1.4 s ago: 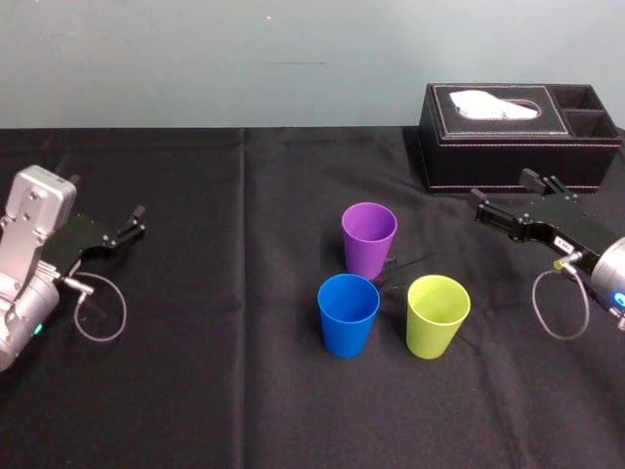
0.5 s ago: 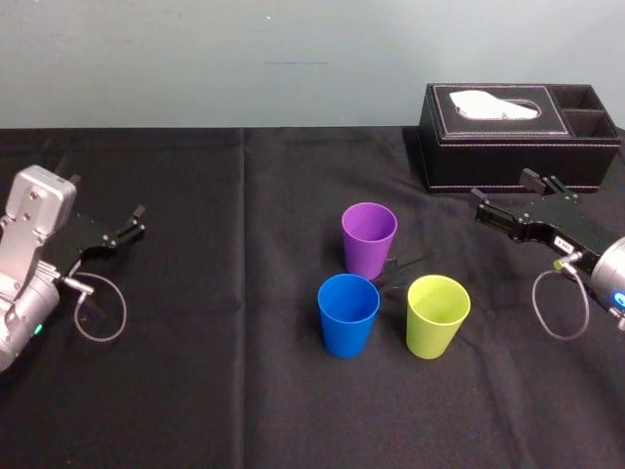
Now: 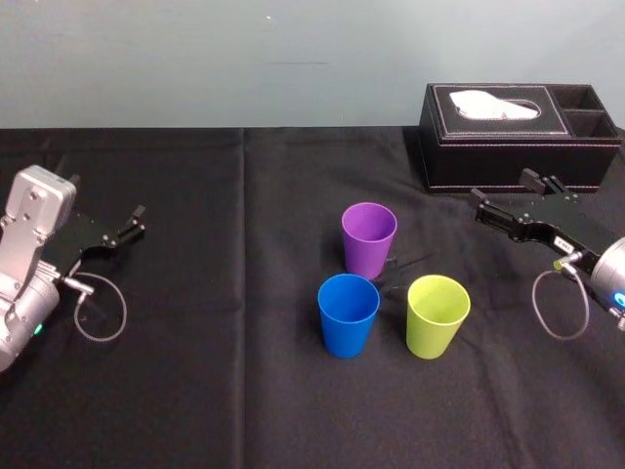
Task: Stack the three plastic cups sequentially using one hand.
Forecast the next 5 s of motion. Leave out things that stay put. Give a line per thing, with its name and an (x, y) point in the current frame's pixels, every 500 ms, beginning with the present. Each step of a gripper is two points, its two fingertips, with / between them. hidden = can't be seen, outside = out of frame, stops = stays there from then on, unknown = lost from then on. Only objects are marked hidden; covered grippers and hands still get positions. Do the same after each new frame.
robot's right gripper: (473, 190)/(520, 173) (478, 192)/(524, 176) (497, 238)/(541, 213) (511, 316)/(549, 277) (476, 364)/(512, 319) (454, 360)/(490, 317) (436, 357)/(474, 308) (436, 355)/(475, 310) (424, 340)/(462, 301) (407, 326)/(445, 288) (406, 321)/(440, 287)

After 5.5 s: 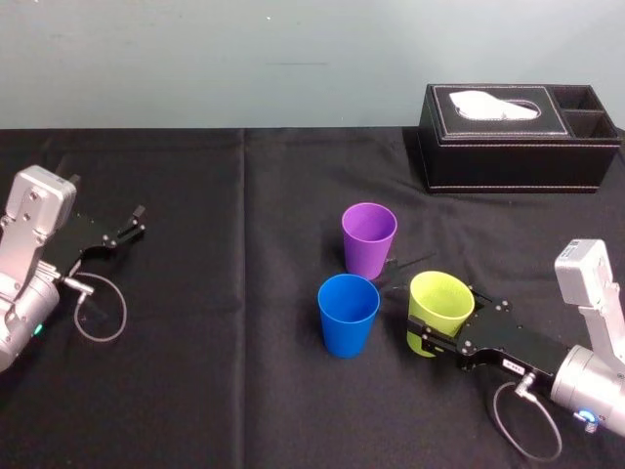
lime green plastic cup: (438, 313) (455, 290) (454, 240) (419, 197) (386, 187) (371, 190) (372, 200) (372, 201) (370, 214) (369, 233) (369, 233)
robot's right gripper: (409, 316)/(437, 289) (418, 304)/(447, 278) (431, 246)/(464, 221) (387, 193)/(421, 170) (347, 187)/(379, 166) (342, 189)/(374, 168) (345, 200)/(376, 179) (345, 202)/(377, 181) (342, 203)/(380, 178) (340, 205)/(383, 177) (361, 203)/(406, 173)

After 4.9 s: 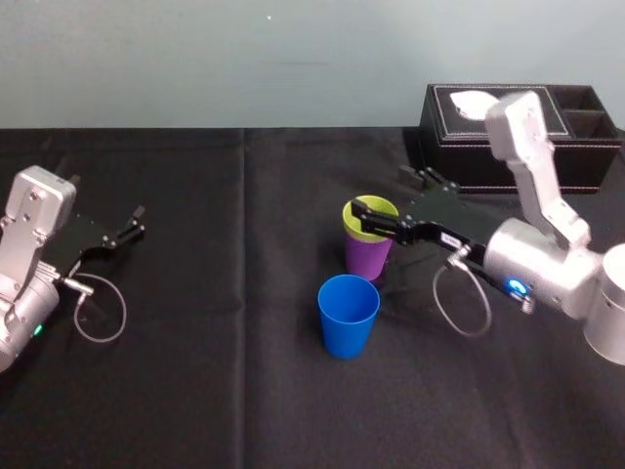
blue plastic cup: (348, 315) (348, 315) (348, 315) (348, 315) (348, 315) (346, 313) (346, 312) (348, 309) (352, 305) (402, 259) (421, 209)
robot's right gripper: (352, 199)/(396, 170) (384, 261)/(428, 225) (384, 324)/(426, 283) (368, 343)/(407, 300) (344, 337)/(383, 295) (325, 323)/(364, 283) (321, 322)/(358, 283) (326, 316)/(354, 286) (330, 309)/(359, 280) (373, 268)/(408, 239) (394, 211)/(432, 184)

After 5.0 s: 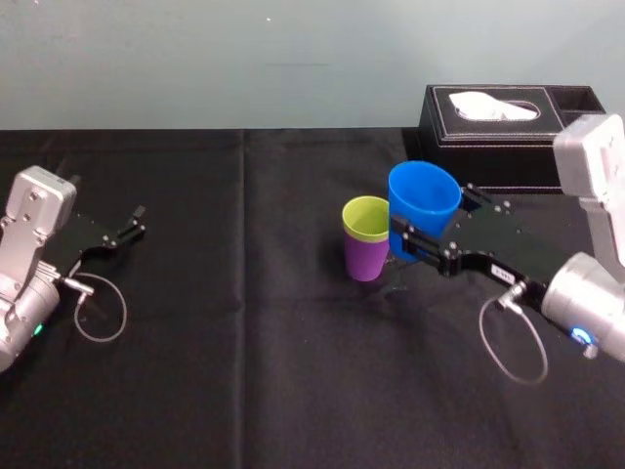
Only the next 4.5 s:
blue plastic cup: (421, 209) (402, 185) (389, 180) (380, 186) (375, 196) (373, 209) (370, 222) (369, 227) stops
robot's right gripper: (394, 211)/(432, 184) (376, 181)/(415, 156) (364, 183)/(401, 159) (357, 189)/(391, 166) (353, 197)/(387, 173) (353, 197)/(387, 174) (348, 203)/(394, 170) (350, 200)/(397, 167) (407, 183)/(463, 153) (449, 198)/(506, 173)

